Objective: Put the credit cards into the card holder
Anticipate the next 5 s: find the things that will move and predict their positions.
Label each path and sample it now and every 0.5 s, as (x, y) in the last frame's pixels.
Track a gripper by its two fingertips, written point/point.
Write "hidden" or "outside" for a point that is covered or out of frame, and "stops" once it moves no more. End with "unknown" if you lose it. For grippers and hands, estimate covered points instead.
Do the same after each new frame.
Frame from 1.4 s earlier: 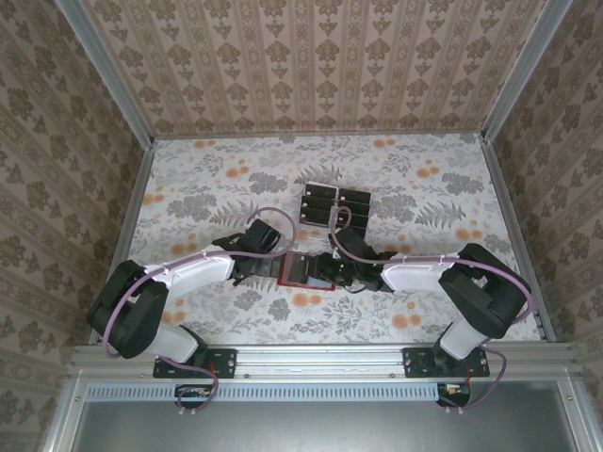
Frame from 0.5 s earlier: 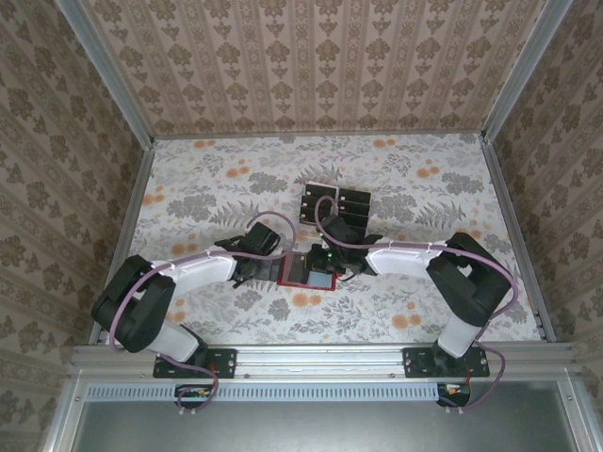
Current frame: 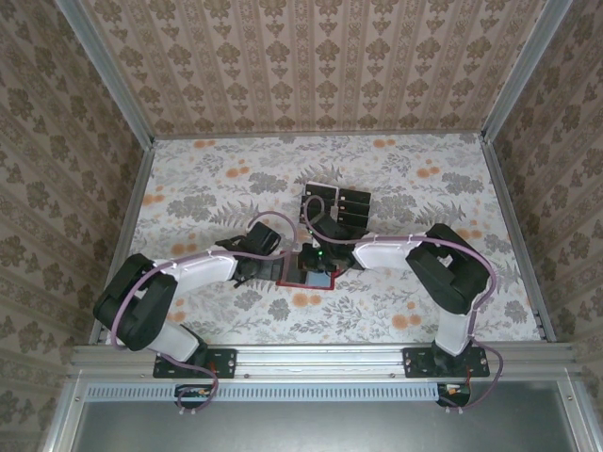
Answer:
robot's right gripper: (300, 265)/(301, 265) (299, 258)/(300, 258) (306, 266)/(307, 266) (300, 268)/(300, 268) (299, 264)/(302, 264) (305, 267)/(306, 267) (303, 269)/(304, 270) (302, 259)/(311, 259) (307, 264)/(323, 261) (308, 264)/(324, 261) (303, 266)/(319, 263)

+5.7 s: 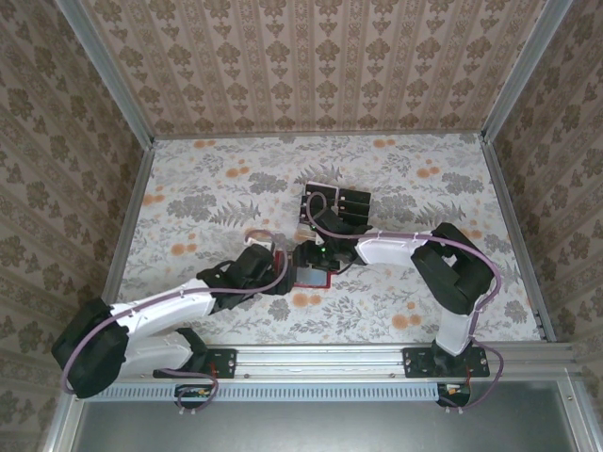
robot's left gripper: (256, 270)/(287, 275) (265, 268)/(296, 276) (269, 263)/(299, 272) (264, 268)/(294, 276) stops

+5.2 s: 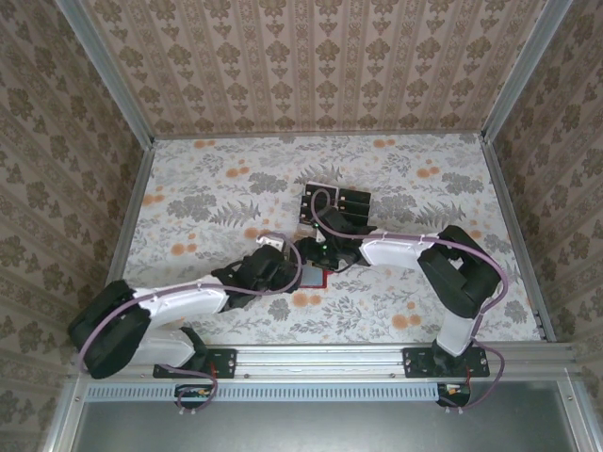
robot's left gripper: (263, 263)/(295, 271) (236, 262)/(269, 262) (223, 269)/(256, 265) (221, 266)/(254, 262) (221, 262)/(254, 258) (222, 262)/(255, 257) (224, 261)/(256, 256) stops
robot's right gripper: (292, 259)/(309, 263) (269, 255)/(287, 258) (259, 260)/(277, 263) (273, 229)/(292, 229) (332, 225)/(347, 212) (345, 228)/(354, 216) (348, 231)/(356, 222) (350, 232)/(354, 226) stops

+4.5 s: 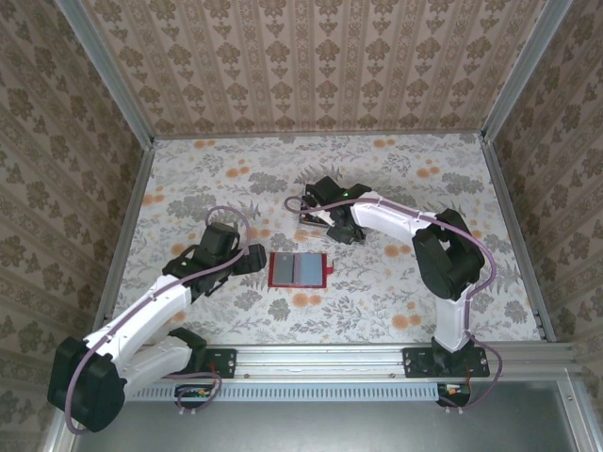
black credit card: (316, 218) (316, 218) hidden hidden hidden (303, 249) (303, 253) (304, 258) stops
robot's left gripper: (226, 259)/(258, 254) (227, 258)/(259, 253) (227, 258)/(259, 253) (228, 258)/(260, 253) (227, 258)/(259, 255) (226, 264)/(259, 262) (236, 267)/(268, 271) (243, 262)/(275, 266) stops
robot's right gripper: (347, 232)/(350, 228) (347, 232)/(350, 228) (349, 232)/(350, 231) (343, 224)/(343, 224) (324, 217)/(324, 217) (315, 253)/(315, 253) (308, 253)/(308, 253) (309, 257)/(309, 257) stops

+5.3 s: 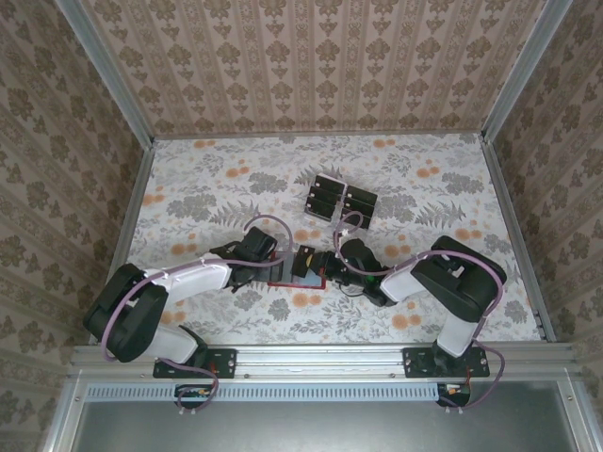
black credit card: (302, 262) (302, 266) (300, 271) (297, 271) (294, 270) (292, 270) (292, 270) (288, 269) (281, 266) stops
robot's left gripper: (242, 264)/(274, 268) (242, 264)/(274, 268) (242, 264)/(274, 268) (242, 264)/(274, 267) (240, 265)/(272, 268) (227, 265)/(260, 266) (227, 268)/(260, 267) (228, 271)/(261, 270) (230, 271)/(262, 270) (228, 270)/(261, 268) (223, 268)/(256, 264)
robot's right gripper: (308, 261)/(308, 261) (309, 265)/(309, 265) (306, 271)/(306, 271) (301, 270)/(301, 270) (299, 269)/(299, 269) (297, 269)/(302, 270) (301, 272)/(302, 272) (298, 269)/(298, 269) (291, 267)/(291, 267) (288, 263)/(297, 265) (294, 257)/(295, 257)

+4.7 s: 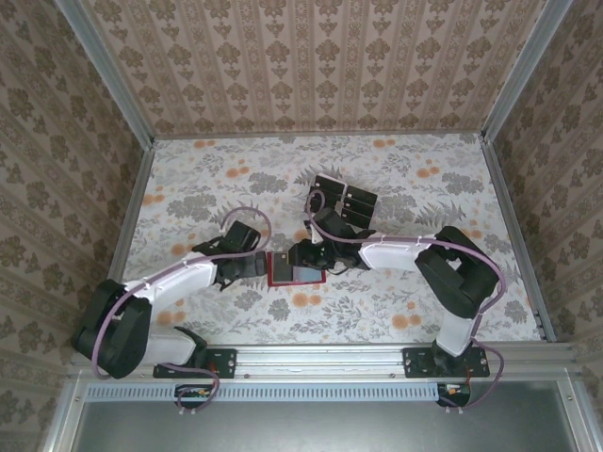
robot's left gripper: (224, 267)/(257, 264) (223, 269)/(256, 266) (225, 268)/(257, 265) (226, 268)/(258, 265) (226, 268)/(259, 264) (222, 266)/(255, 262) (221, 270)/(253, 265) (224, 268)/(256, 264) (225, 267)/(257, 263) (215, 260)/(249, 253) (223, 269)/(254, 260)
robot's right gripper: (290, 260)/(299, 262) (295, 257)/(295, 257) (296, 261)/(296, 261) (290, 261)/(290, 261) (286, 262)/(286, 262) (286, 256)/(287, 256) (291, 263)/(291, 263) (285, 268)/(285, 268) (284, 261)/(288, 261) (293, 259)/(306, 256) (292, 261)/(307, 257)

